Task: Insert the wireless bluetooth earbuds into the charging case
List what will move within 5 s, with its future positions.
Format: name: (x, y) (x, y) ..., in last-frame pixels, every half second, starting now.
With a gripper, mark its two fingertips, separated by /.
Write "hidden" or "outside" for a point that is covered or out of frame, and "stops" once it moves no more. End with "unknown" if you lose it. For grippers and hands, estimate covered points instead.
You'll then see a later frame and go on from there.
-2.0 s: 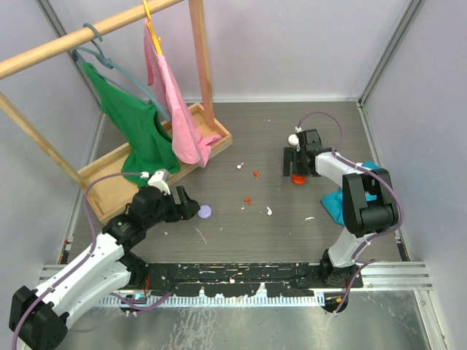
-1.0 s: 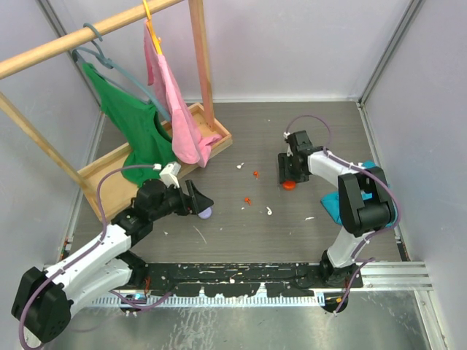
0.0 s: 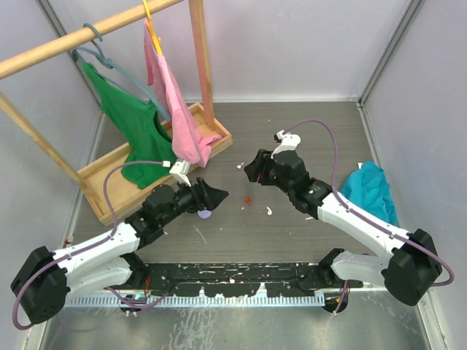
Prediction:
orange charging case: hidden hidden hidden hidden hidden (223, 196) (223, 199) (224, 203) (224, 208) stops
robot's left gripper: (214, 189)/(227, 192) (224, 184)/(237, 188) (228, 176)/(238, 180) (233, 175)/(238, 177) (232, 182)/(235, 184) (224, 190)/(226, 194) (222, 205)/(224, 210) (224, 209)/(225, 215) (225, 210)/(226, 216) stops
robot's right gripper: (246, 169)/(259, 169) (235, 171)/(247, 171) (230, 172)/(242, 173) (230, 171)/(242, 172) (228, 175)/(246, 171) (230, 197)/(244, 176) (230, 214)/(233, 192) (230, 215)/(230, 206) stops

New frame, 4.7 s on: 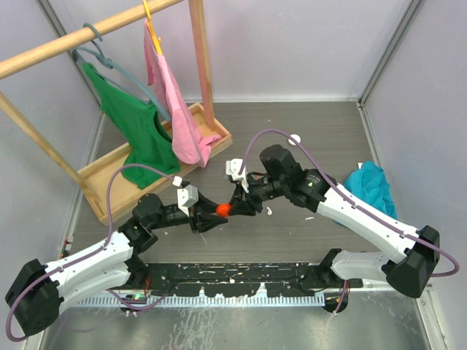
orange charging case: (223, 210) (224, 210) (223, 211) (223, 210) (216, 204) (210, 198) (209, 198) (209, 198) (211, 198) (216, 195) (220, 193)
robot's left gripper: (226, 209)/(228, 219) (227, 212)/(228, 217) (225, 211)/(226, 217) (225, 214)/(226, 220) (216, 207)/(218, 211) (209, 202)/(212, 206) (208, 202)/(212, 206) (208, 202)/(212, 206) (210, 203)/(214, 206) (216, 199)/(219, 203) (222, 197)/(224, 201)
robot's right gripper: (228, 213)/(228, 206) (228, 213)/(228, 207) (228, 213)/(230, 199) (229, 206)/(233, 190) (233, 194)/(245, 179) (241, 198)/(255, 190) (240, 202)/(250, 197) (243, 202)/(250, 198) (248, 200)/(252, 198) (242, 181)/(246, 179) (236, 179)/(240, 177)

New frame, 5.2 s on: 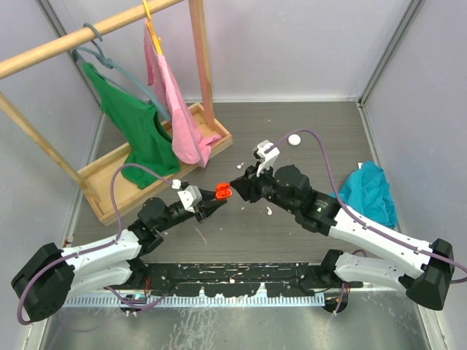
orange charging case: (223, 191) (222, 191) (222, 190) (222, 190) (222, 189) (212, 192) (205, 194) stops
orange earbud: hidden hidden hidden hidden hidden hidden hidden hidden (256, 181) (254, 195) (257, 209)
robot's left gripper: (223, 194)/(226, 199) (225, 193)/(227, 198) (225, 193)/(228, 198) (225, 192)/(227, 197) (224, 192)/(226, 197) (214, 196)/(217, 200) (204, 197)/(208, 201) stops
robot's right gripper: (231, 182)/(235, 180) (224, 187)/(227, 184) (218, 189)/(221, 186) (218, 191)/(221, 187) (216, 195)/(225, 186) (221, 191)/(233, 181) (246, 177)/(259, 172) (251, 173)/(261, 170) (253, 174)/(257, 173) (252, 190)/(256, 188) (253, 209)/(257, 207)

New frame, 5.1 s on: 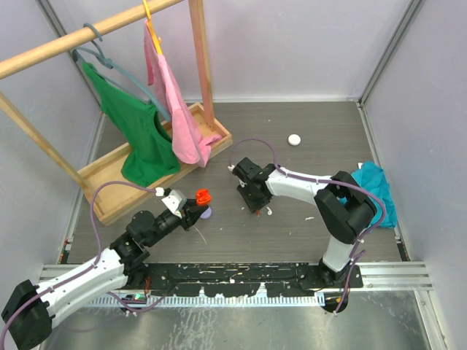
orange charging case: (203, 197) (202, 197) (202, 197) (201, 197) (204, 198) (209, 199) stops
orange earbud: (258, 212) (256, 211) (256, 212) (254, 212) hidden hidden (220, 194) (217, 195) (215, 195) stops
robot's left gripper: (203, 201)/(207, 204) (203, 201)/(206, 204) (202, 201)/(206, 205) (202, 201)/(206, 205) (204, 202)/(208, 206) (210, 202)/(213, 207) (215, 201)/(218, 206) stops
robot's right gripper: (254, 211)/(258, 208) (251, 209)/(261, 206) (252, 211)/(260, 209) (253, 211)/(257, 210) (245, 197)/(250, 195) (230, 187)/(234, 184) (220, 193)/(223, 189) (217, 194)/(220, 190) (216, 193)/(219, 188) (212, 196)/(215, 192) (212, 196)/(215, 192)

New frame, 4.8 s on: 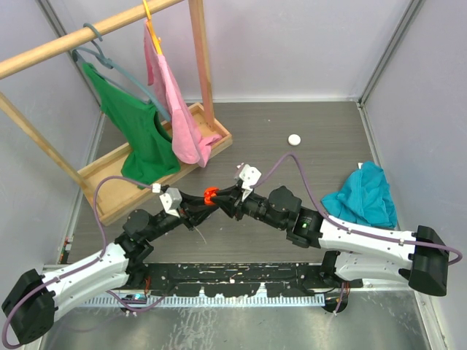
orange charging case: (212, 196) (212, 197) (212, 197) (212, 197) (212, 196) (211, 196) (211, 195) (215, 198) (220, 202) stops
robot's left gripper: (215, 199)/(218, 204) (215, 200)/(218, 205) (216, 200)/(218, 205) (215, 200)/(218, 204) (215, 200)/(217, 204) (214, 199)/(217, 204) (214, 199)/(216, 203) (214, 201)/(216, 205) (219, 205)/(221, 210) (226, 207)/(228, 213) (226, 206)/(228, 211)
robot's right gripper: (212, 197)/(214, 192) (214, 193)/(217, 189) (213, 195)/(216, 191) (212, 197)/(215, 193) (213, 203)/(220, 193) (216, 200)/(230, 184) (217, 197)/(233, 182) (225, 194)/(241, 179) (221, 195)/(230, 178) (218, 209)/(222, 194) (222, 214)/(224, 198)

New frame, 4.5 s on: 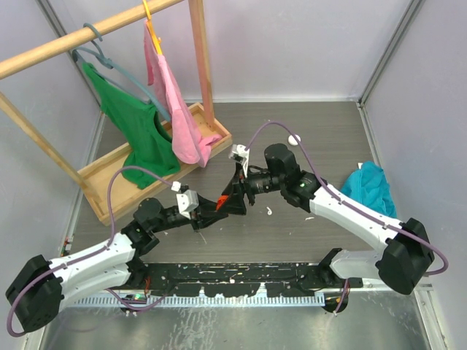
orange charging case: (223, 203) (221, 202) (219, 201) (217, 200) (209, 198) stops
robot's left gripper: (226, 207)/(228, 212) (226, 205)/(228, 210) (219, 206)/(222, 209) (216, 206)/(220, 207) (208, 204)/(213, 203) (198, 206)/(211, 202) (181, 205)/(200, 201) (164, 197)/(188, 197) (163, 197)/(188, 198) (169, 196)/(192, 197) (172, 196)/(195, 198)
robot's right gripper: (218, 210)/(222, 195) (222, 214)/(224, 198) (228, 203)/(237, 187) (246, 193)/(263, 183) (249, 193)/(268, 183) (252, 191)/(271, 182) (260, 170)/(283, 165) (279, 147)/(301, 147) (285, 141)/(304, 139) (282, 143)/(297, 138) (283, 146)/(294, 141)

